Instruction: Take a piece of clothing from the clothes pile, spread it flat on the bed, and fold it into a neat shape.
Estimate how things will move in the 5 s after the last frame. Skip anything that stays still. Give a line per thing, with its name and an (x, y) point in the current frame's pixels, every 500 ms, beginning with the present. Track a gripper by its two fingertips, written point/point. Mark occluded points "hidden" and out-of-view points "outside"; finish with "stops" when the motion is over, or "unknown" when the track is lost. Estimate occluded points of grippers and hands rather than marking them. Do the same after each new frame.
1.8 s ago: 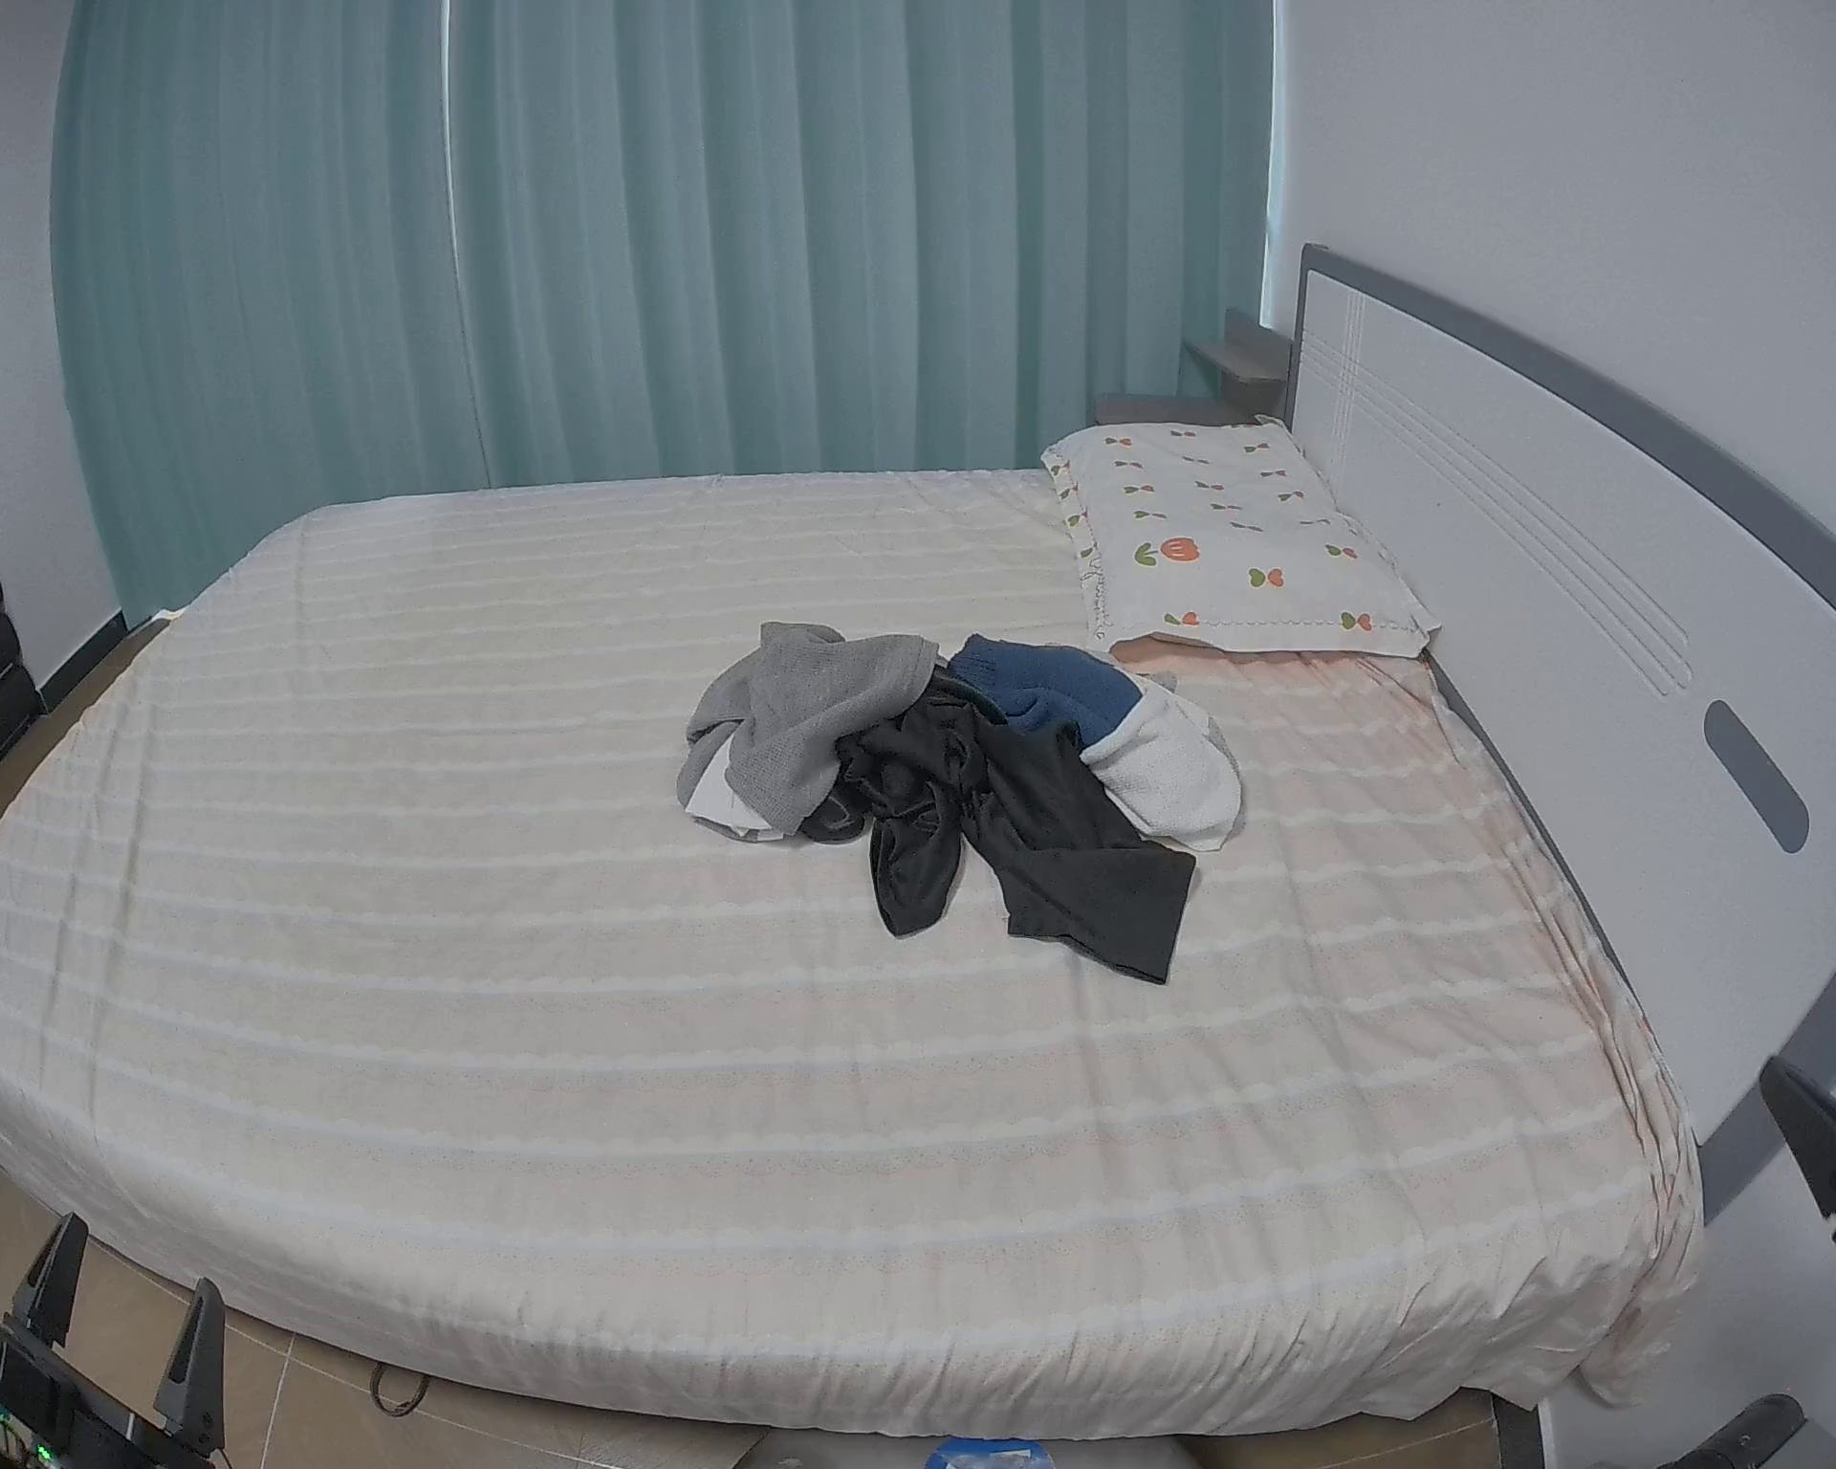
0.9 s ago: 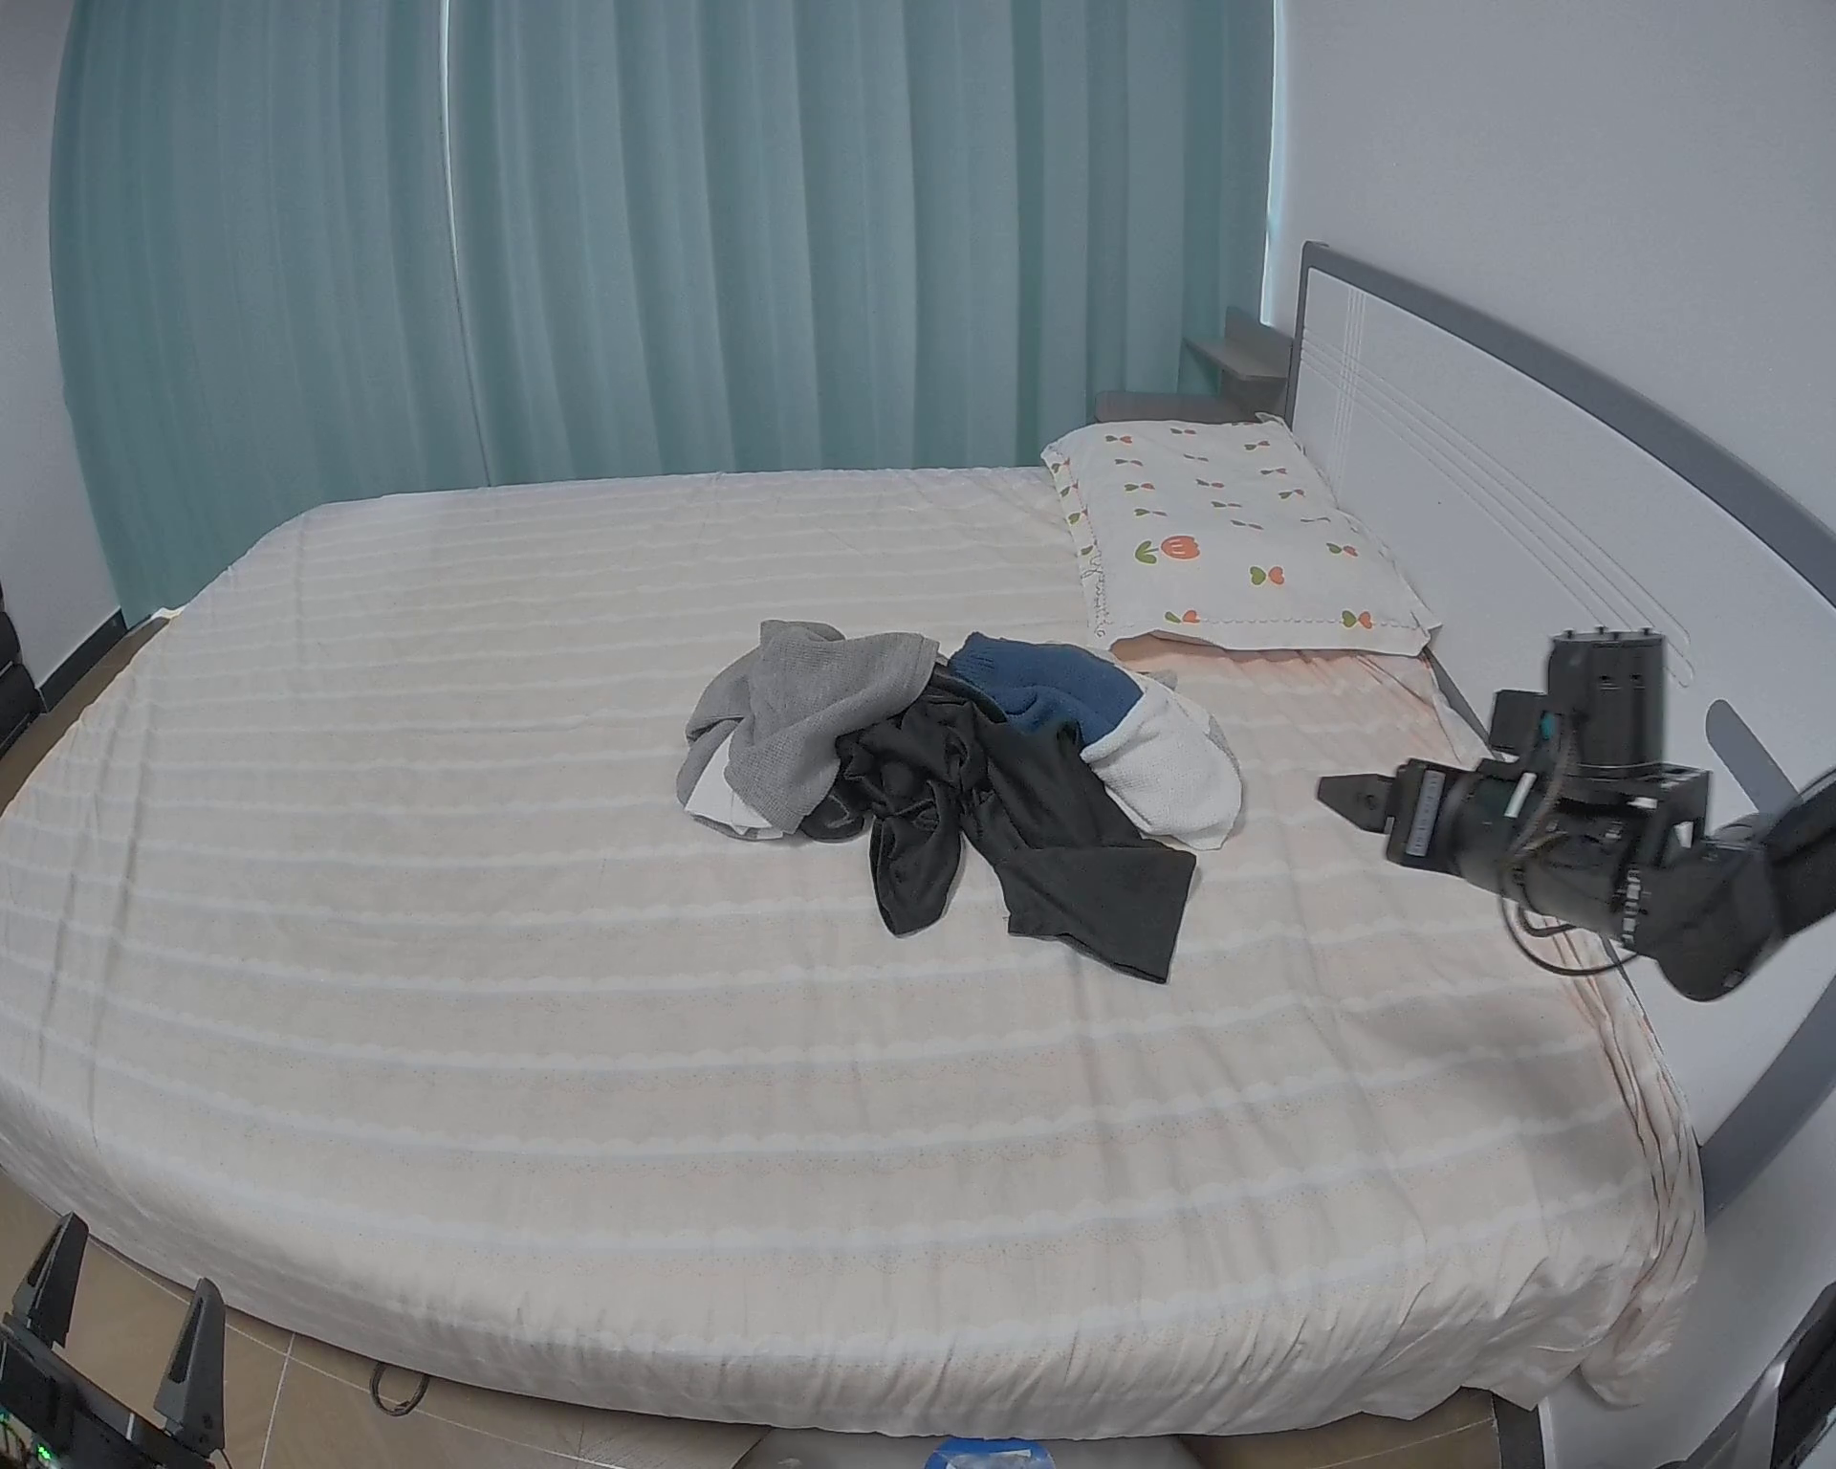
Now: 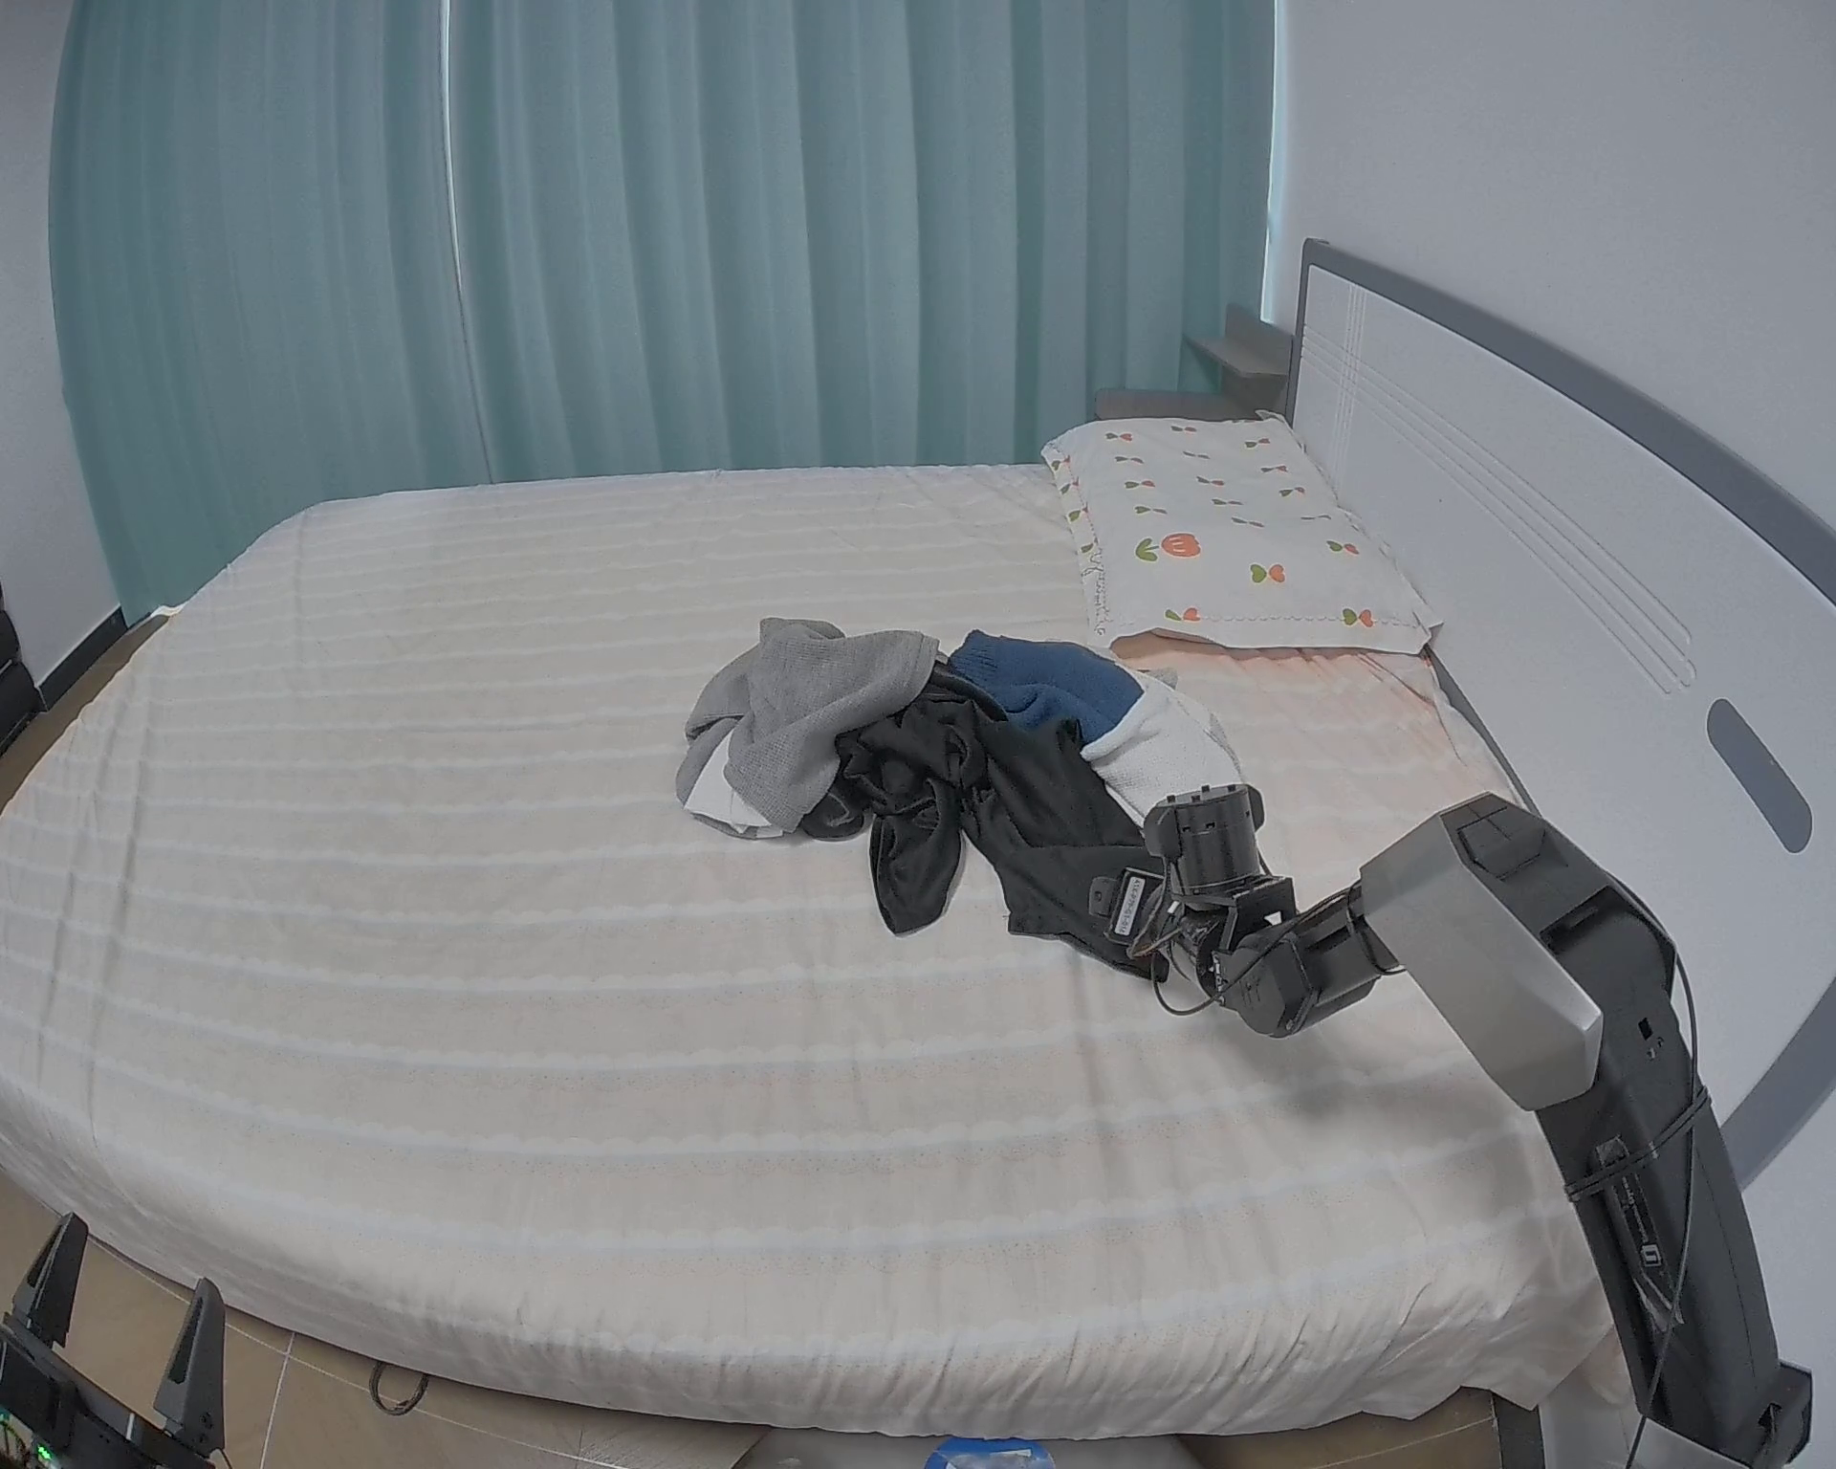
black T-shirt: (1015, 823) (1015, 823) (1015, 821) (1058, 862) (1110, 913) (1165, 958) (1189, 973) (1187, 981) (1186, 986) (1189, 980) (1192, 971)
robot's left gripper: (84, 1221)/(210, 1286) (84, 1221)/(210, 1286) (84, 1221)/(210, 1286) (84, 1221)/(210, 1286) (84, 1222)/(210, 1286) (87, 1218)/(223, 1297) (45, 1171)/(168, 1254) (95, 969)/(217, 1060) (403, 918)/(547, 973) (744, 967)/(894, 994) (870, 1003)/(1006, 1022)
robot's right gripper: (1107, 872)/(1213, 901) (1084, 887)/(1187, 916) (1122, 910)/(1129, 912) (1165, 916)/(1171, 920) (1233, 827)/(1238, 833) (1405, 721)/(1407, 728) (1422, 732)/(1424, 738) (1408, 754)/(1410, 759) (1404, 764)/(1406, 769) (1426, 738)/(1428, 743) (1438, 710)/(1440, 715)

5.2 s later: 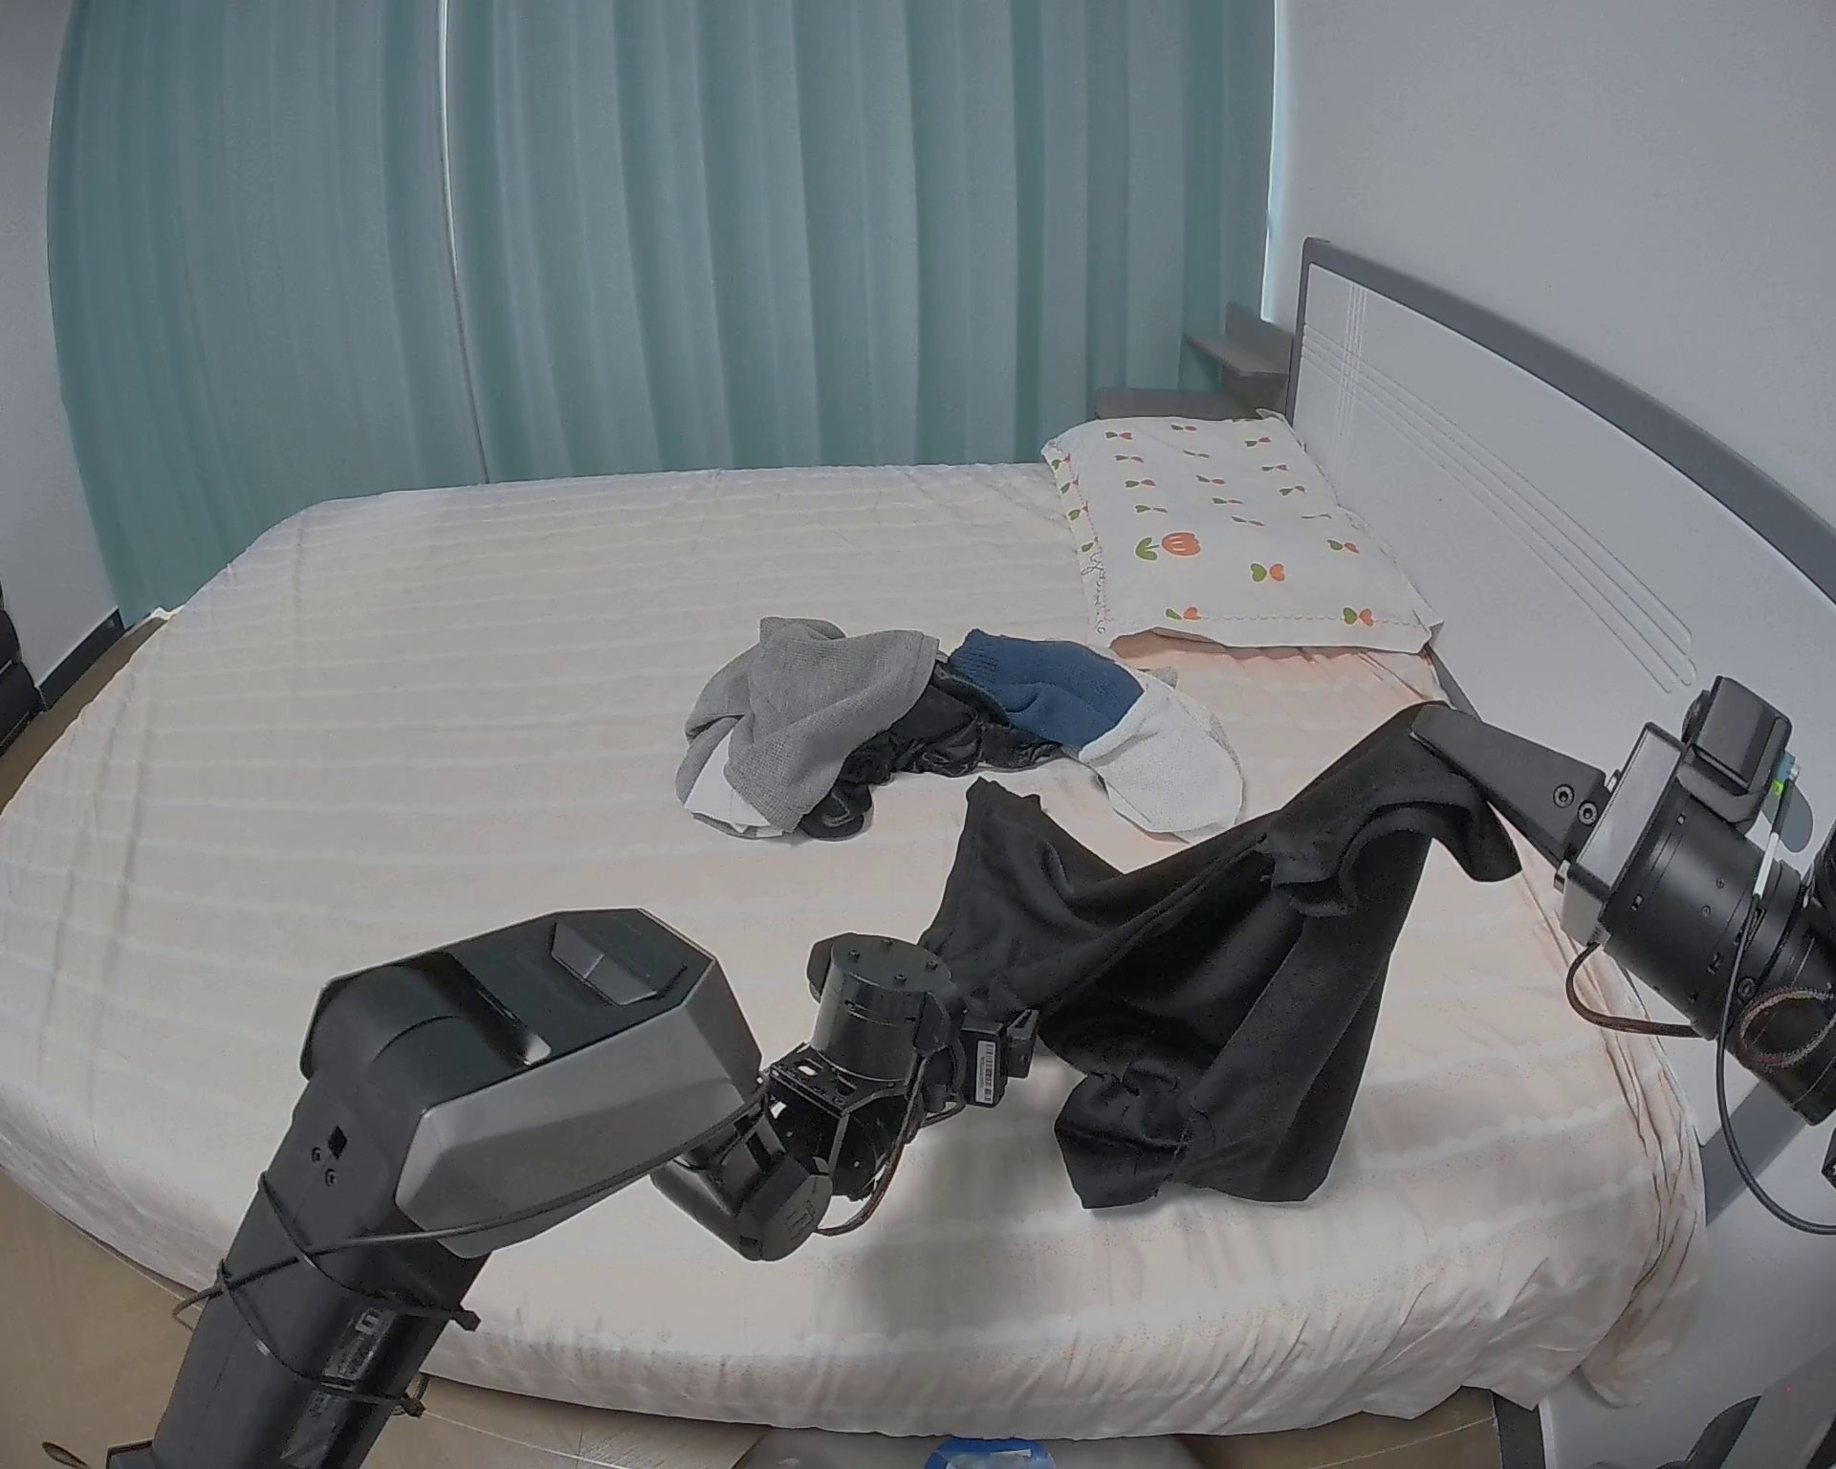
black T-shirt: (1193, 967) (1199, 967) (1190, 984) (1070, 892) (950, 800) (927, 938) (911, 974) (919, 946) (940, 921) (961, 895) (973, 878)
robot's left gripper: (889, 997)/(1021, 1013) (938, 981)/(974, 981) (860, 868)/(868, 867) (688, 636)/(696, 632) (548, 632)/(554, 626) (610, 851)/(614, 845) (597, 871)/(601, 865) (586, 849)/(590, 843) (546, 794)/(549, 788) (526, 731)/(530, 725) (528, 719)/(532, 713)
robot's right gripper: (1441, 699)/(1443, 705) (1449, 696)/(1451, 702) (1399, 723)/(1402, 729) (1309, 420)/(1314, 427) (1241, 370)/(1245, 378) (1142, 792)/(1147, 797) (1119, 824)/(1125, 830) (1129, 810)/(1135, 816) (1202, 740)/(1208, 745) (1227, 671)/(1231, 677) (1253, 614)/(1258, 620)

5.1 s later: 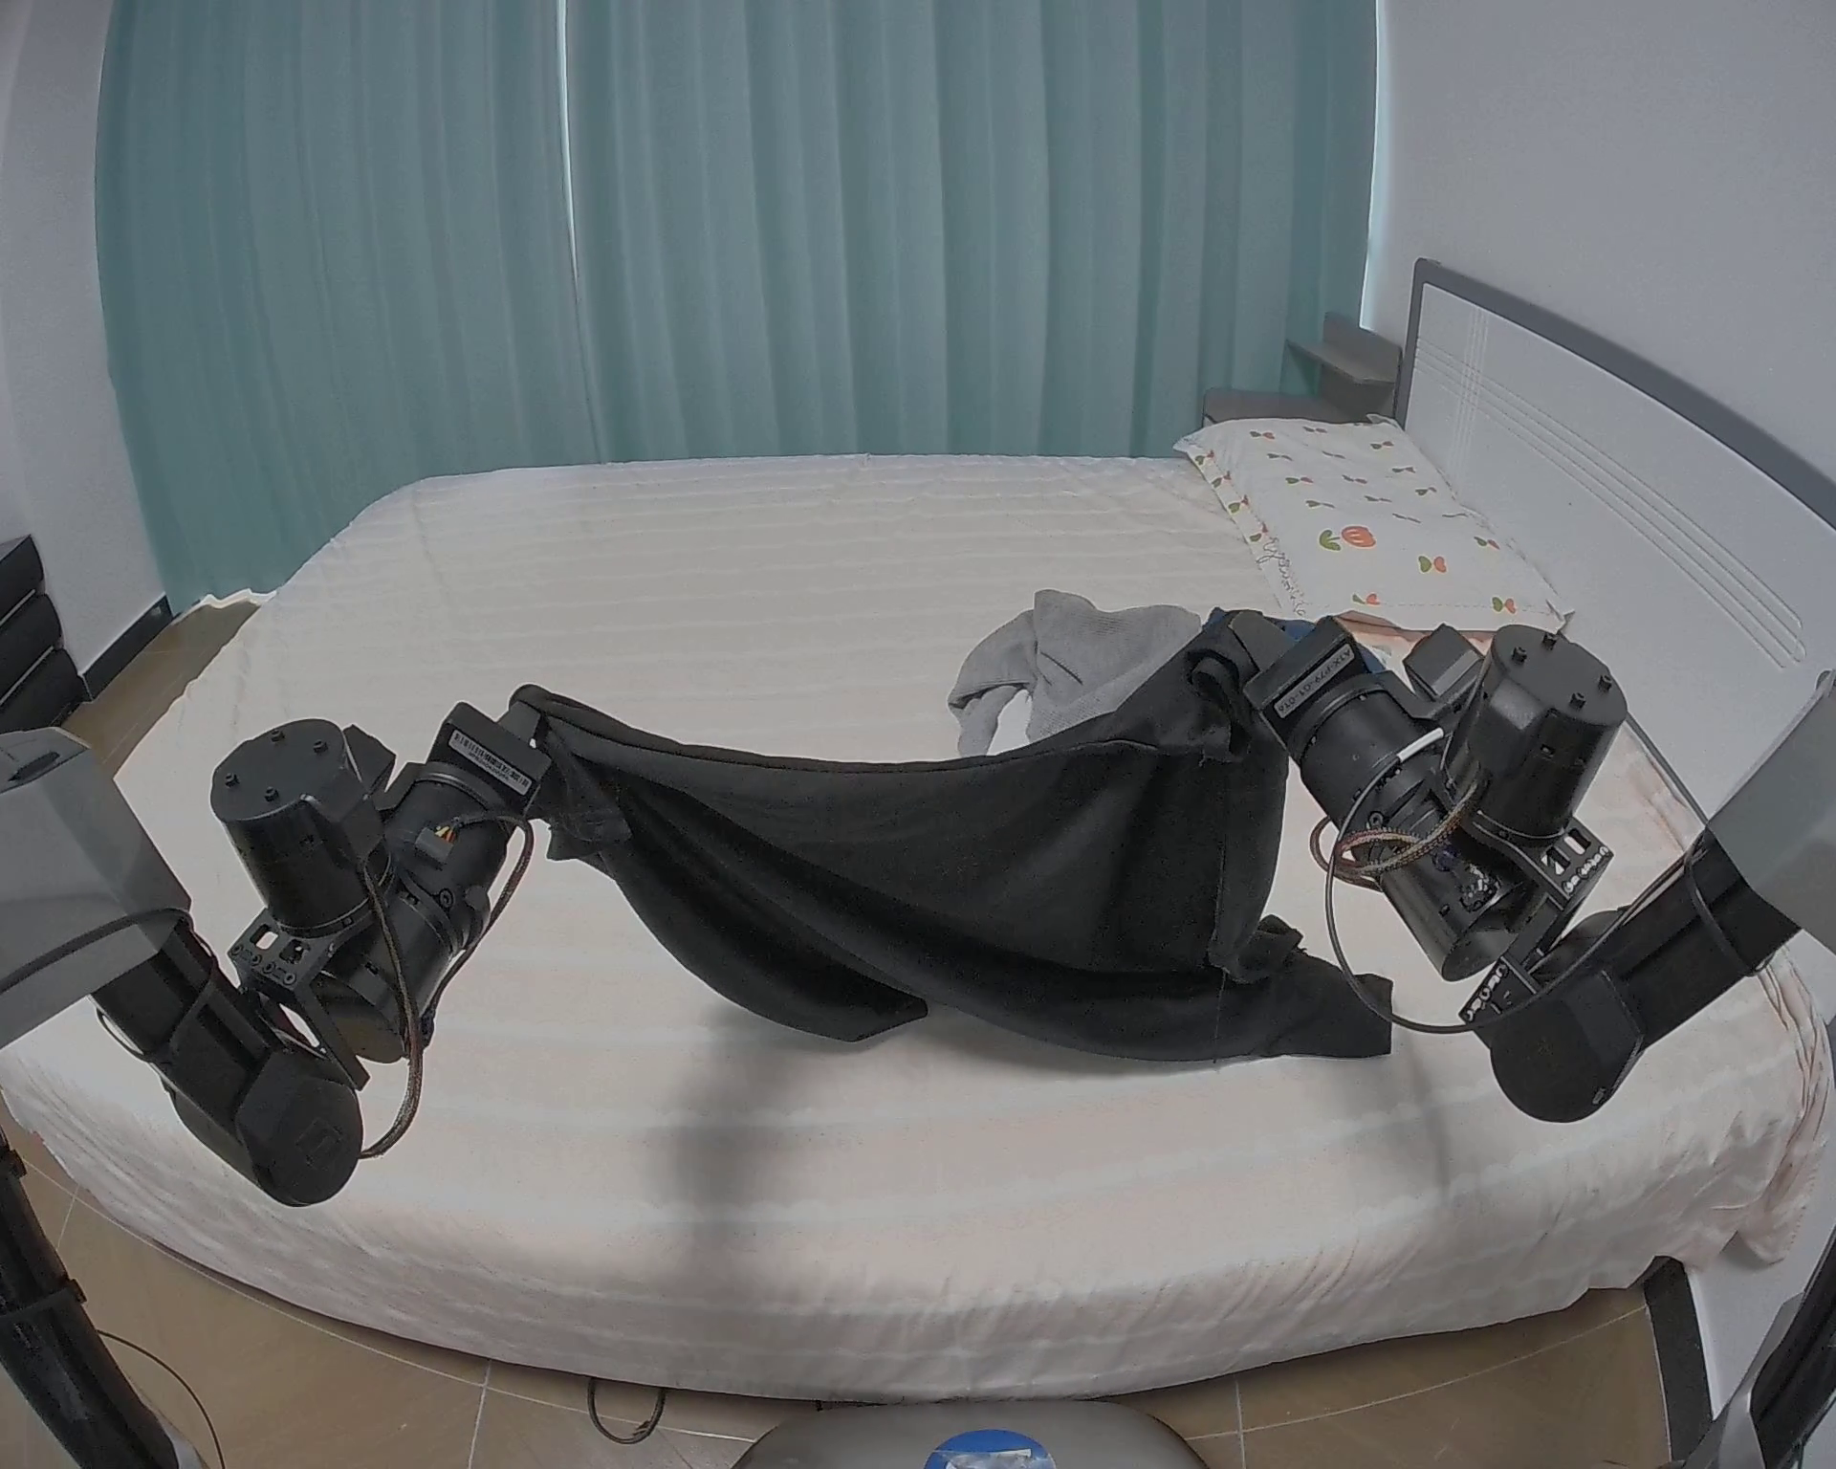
black T-shirt: (975, 875) (970, 876) (963, 889) (964, 902) (963, 908) (968, 920) (983, 917) (1014, 850) (1037, 806) (996, 939) (986, 1026)
robot's left gripper: (525, 716)/(529, 710) (517, 706)/(521, 700) (513, 710)/(517, 703) (521, 723)/(524, 717) (519, 723)/(522, 716) (531, 786)/(535, 781) (535, 832)/(540, 827) (476, 739)/(482, 734) (514, 616)/(519, 609) (632, 704)/(637, 699) (703, 792)/(707, 787)
robot's right gripper: (1254, 610)/(1258, 616) (1261, 600)/(1265, 606) (1251, 617)/(1255, 623) (1232, 645)/(1237, 651) (1233, 643)/(1238, 650) (1238, 656)/(1243, 662) (1334, 692)/(1339, 697) (1574, 379)/(1578, 388) (1430, 264)/(1436, 271) (1268, 452)/(1273, 457) (1232, 632)/(1237, 636)

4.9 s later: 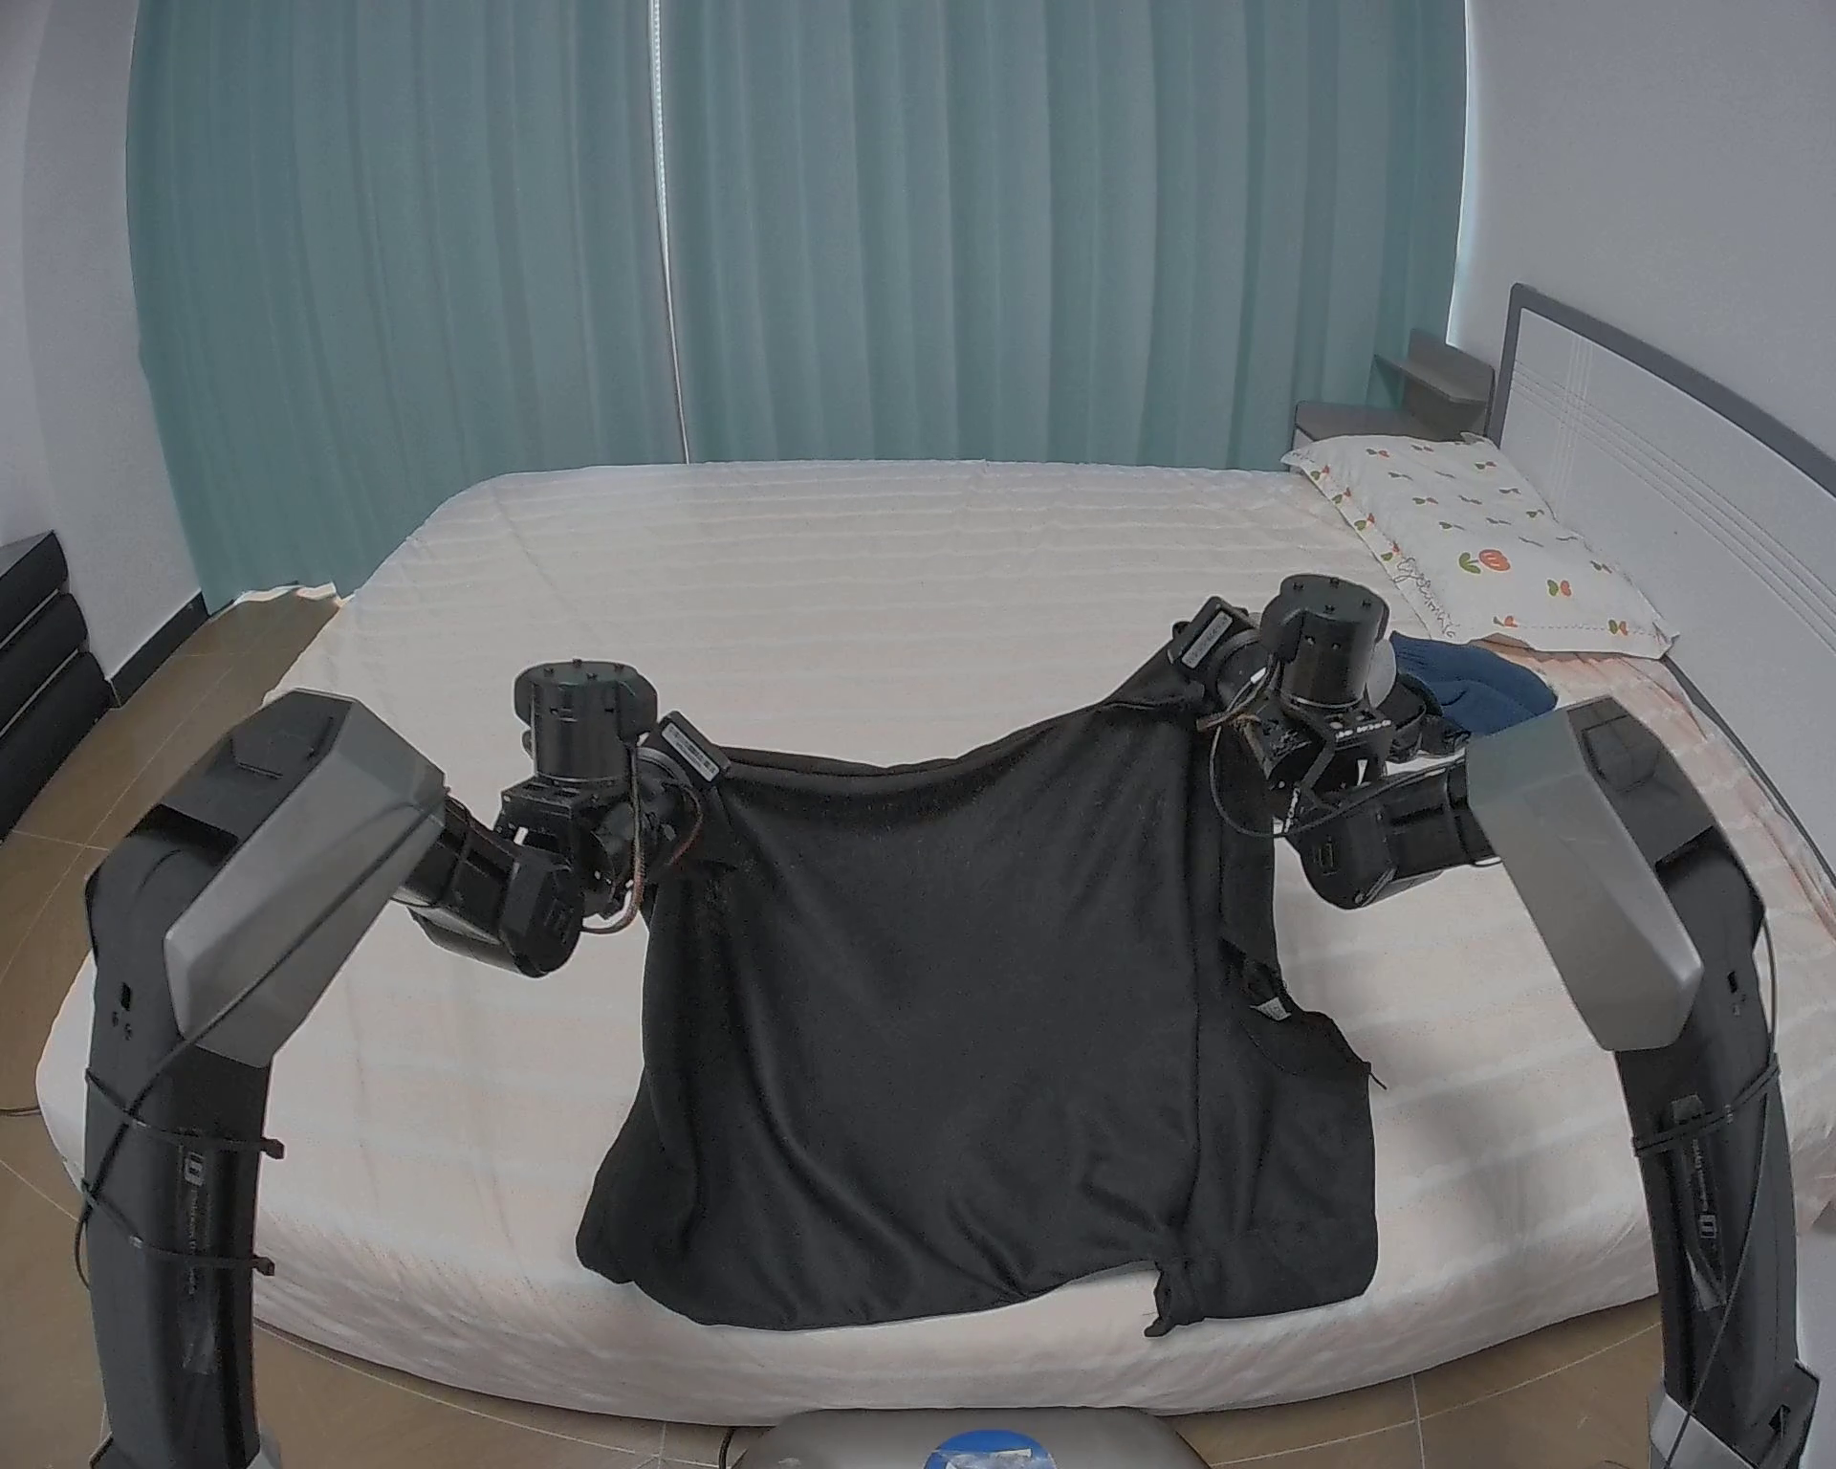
black T-shirt: (987, 1021) (985, 1044) (983, 1067) (981, 1084) (981, 1079) (981, 1075) (981, 1063) (981, 1047) (981, 1030) (978, 1027) (967, 1036)
robot's left gripper: (689, 767)/(693, 763) (686, 859)/(737, 806) (584, 857)/(665, 783) (544, 843)/(621, 766) (548, 991)/(623, 903) (572, 1150)/(645, 1056) (576, 1204)/(659, 1122) (579, 1206)/(675, 1140) (586, 1181)/(690, 1128) (597, 1172)/(603, 1169) (537, 1189)/(543, 1186)
robot's right gripper: (1230, 605)/(1235, 609) (1196, 722)/(1256, 759) (1281, 695)/(1360, 759) (1302, 726)/(1378, 791) (1277, 856)/(1356, 923) (1326, 1051)/(1412, 1117) (1342, 1112)/(1419, 1177) (1334, 1128)/(1410, 1190) (1335, 1124)/(1411, 1187) (1326, 1123)/(1404, 1185) (1309, 1088)/(1391, 1145)

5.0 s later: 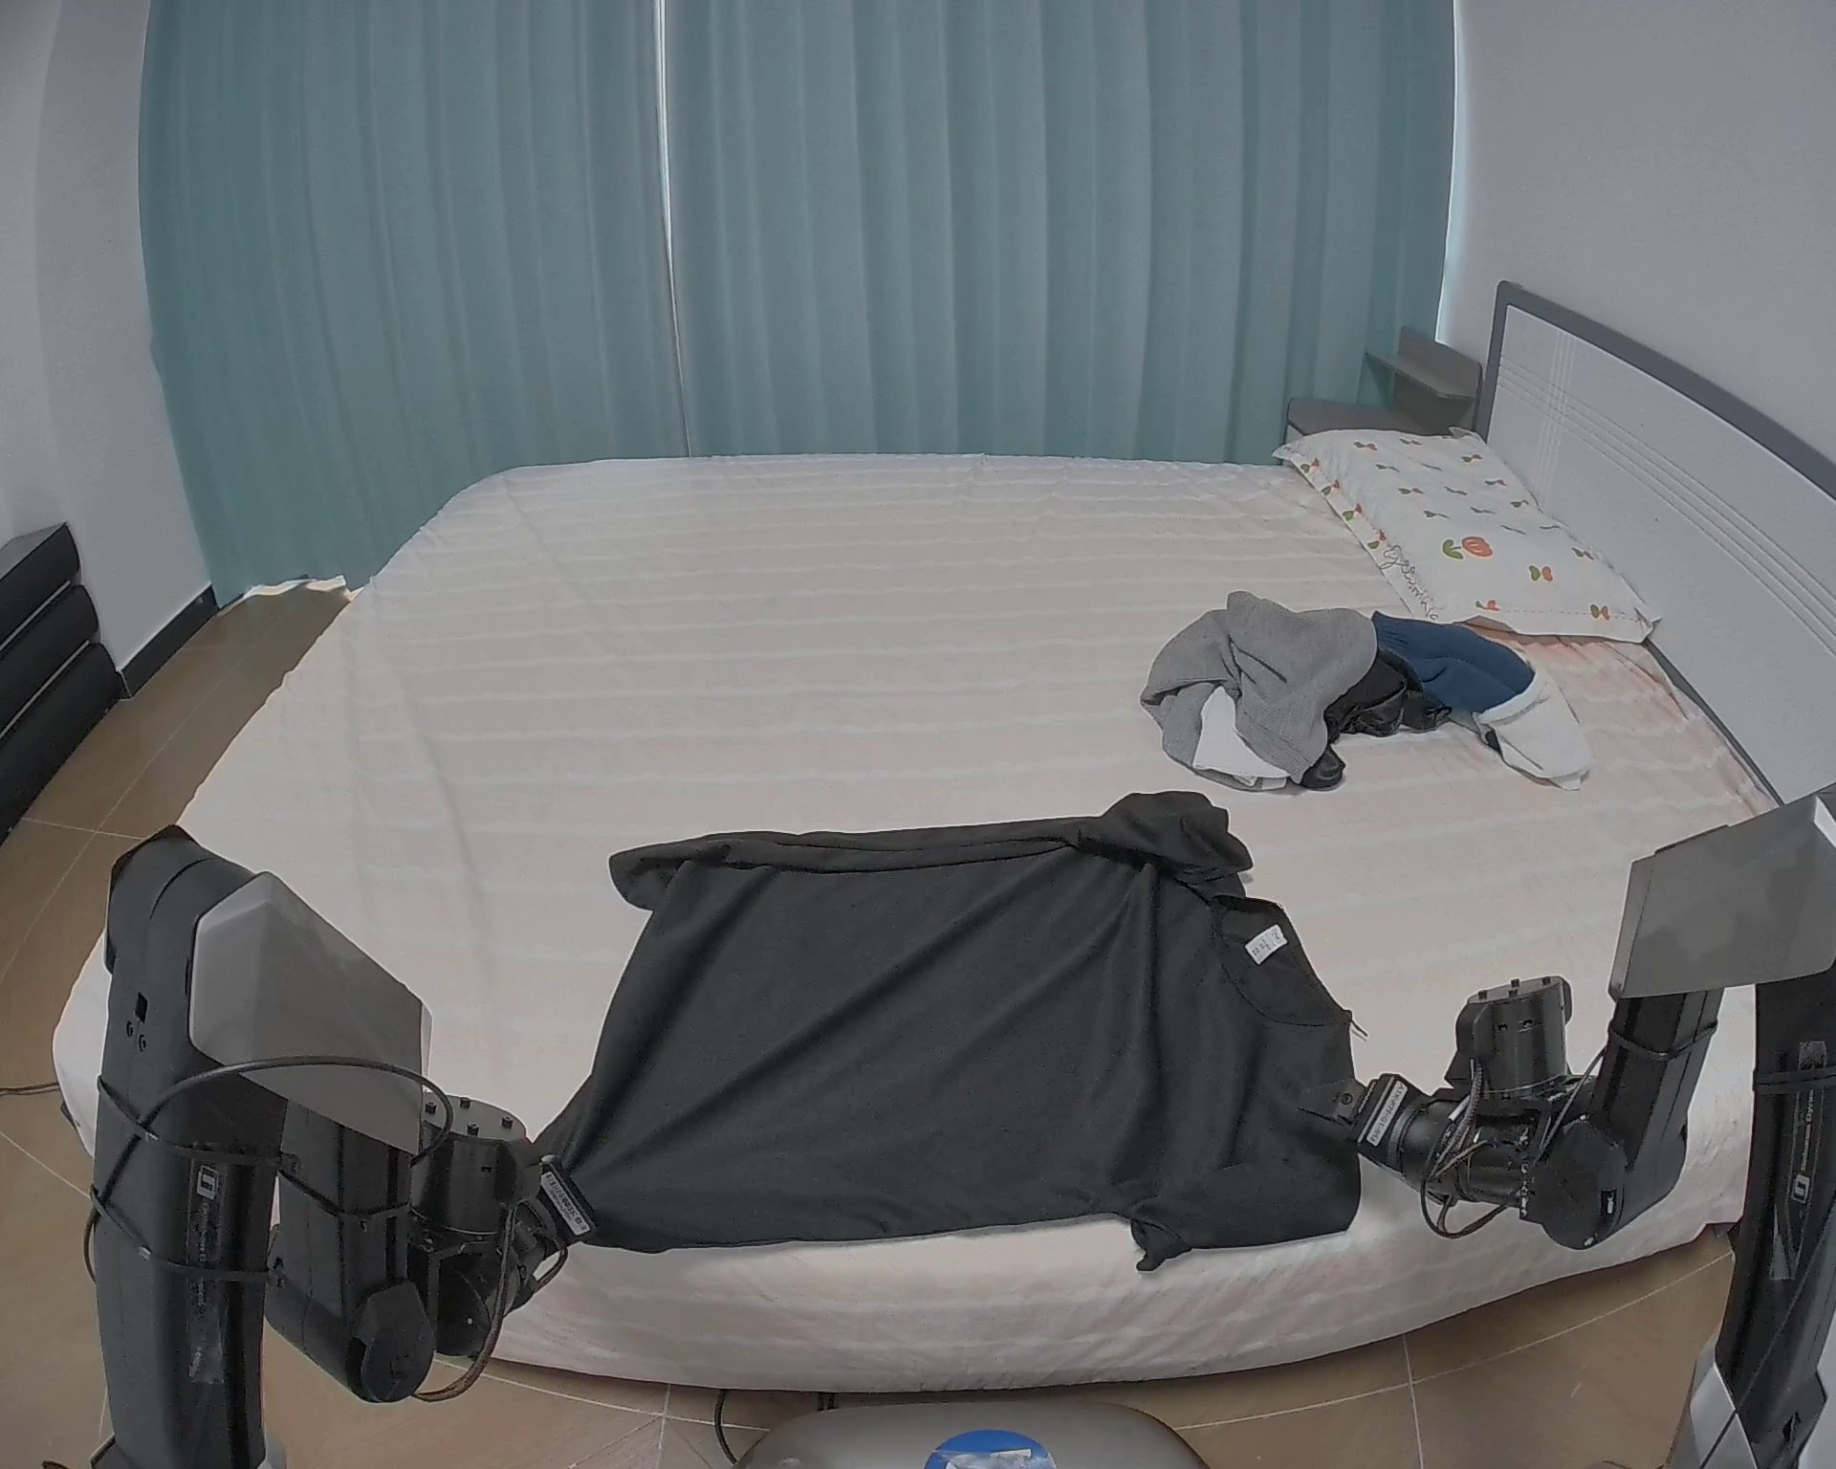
black T-shirt: (967, 1036) (958, 1022) (945, 1006) (935, 996) (935, 996) (935, 996) (940, 996) (958, 1023) (968, 1052) stops
robot's left gripper: (537, 1189)/(543, 1186) (519, 1166)/(525, 1163) (523, 1134)/(528, 1130) (527, 1145)/(532, 1141) (529, 1150)/(534, 1146) (528, 1151)/(533, 1147) (528, 1151)/(533, 1148) (520, 1168)/(525, 1165) (512, 1199)/(517, 1196) (481, 1232)/(584, 1182) (475, 1196)/(576, 1138)
robot's right gripper: (1309, 1088)/(1391, 1145) (1327, 1083)/(1332, 1087) (1316, 971)/(1320, 974) (1277, 930)/(1309, 957) (1275, 970)/(1354, 1029) (1227, 1038)/(1312, 1092) (1263, 1091)/(1268, 1094) (1347, 1163)/(1352, 1165) (1373, 1221)/(1379, 1222) (1360, 1215)/(1373, 1219) (1315, 1141)/(1404, 1190)

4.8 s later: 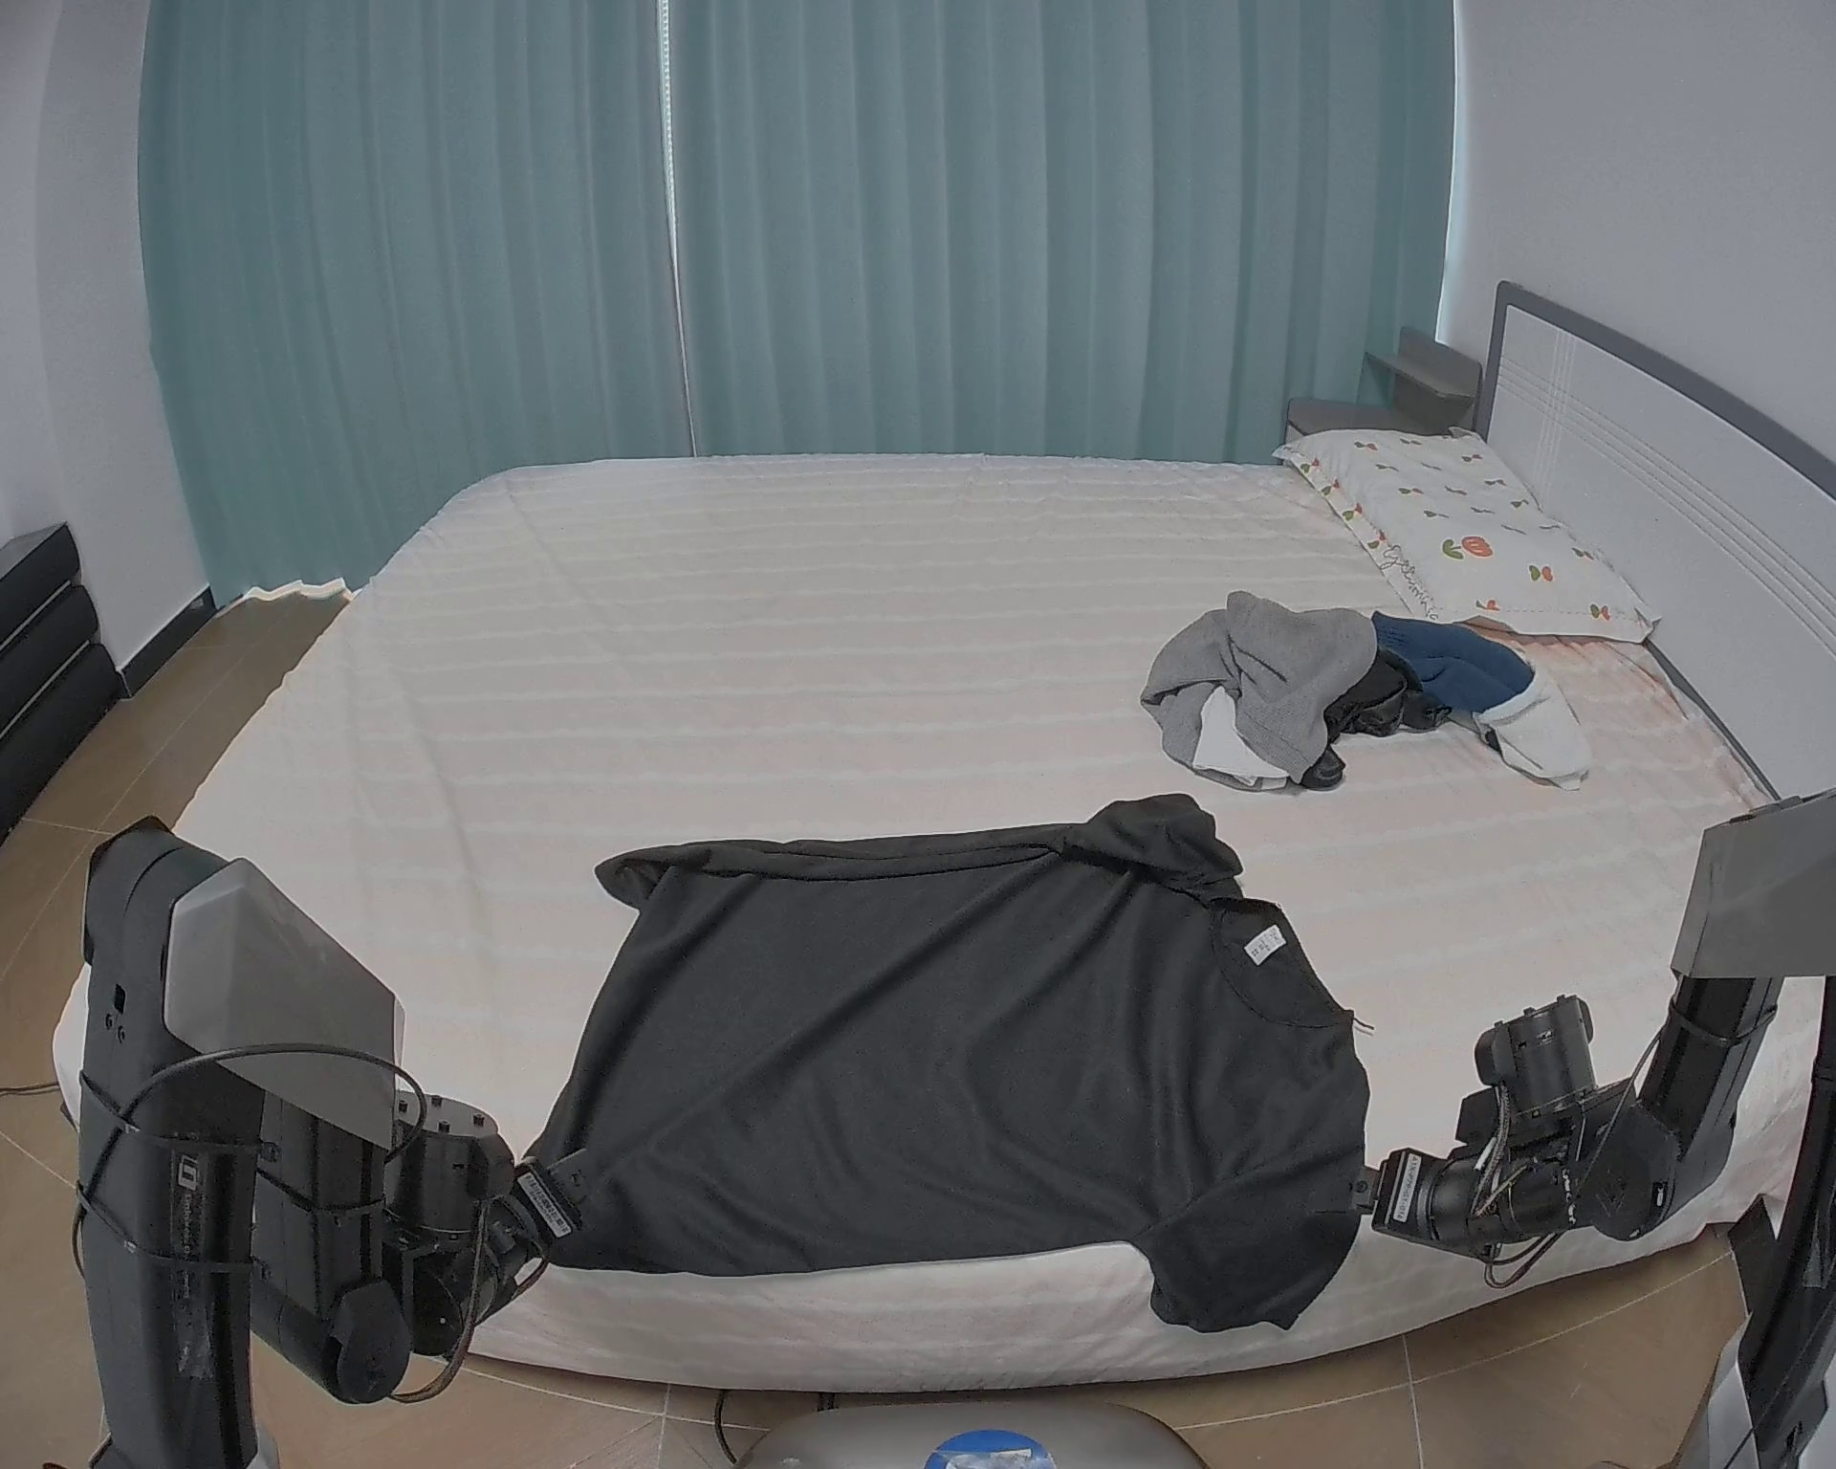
black T-shirt: (967, 1064) (967, 1067) (961, 1133) (973, 1140) (985, 1148) (990, 1151) (990, 1151) (990, 1151) (981, 1136) stops
robot's left gripper: (478, 1217)/(581, 1162) (472, 1175)/(568, 1109) (479, 1164)/(570, 1092) (481, 1152)/(566, 1073) (515, 1105)/(602, 1029) (578, 1006)/(672, 940) (610, 951)/(696, 881) (611, 965)/(693, 896) (631, 847)/(635, 842) (611, 842)/(615, 837) (581, 893)/(643, 812)
robot's right gripper: (1317, 1192)/(1414, 1222) (1306, 1100)/(1383, 1167) (1295, 1101)/(1369, 1172) (1293, 1106)/(1367, 1177) (1289, 1109)/(1364, 1179) (1287, 1118)/(1363, 1187) (1281, 1129)/(1358, 1196) (1275, 1127)/(1352, 1192) (1275, 1131)/(1352, 1196) (1274, 1131)/(1352, 1196) (1284, 1037)/(1354, 1114)

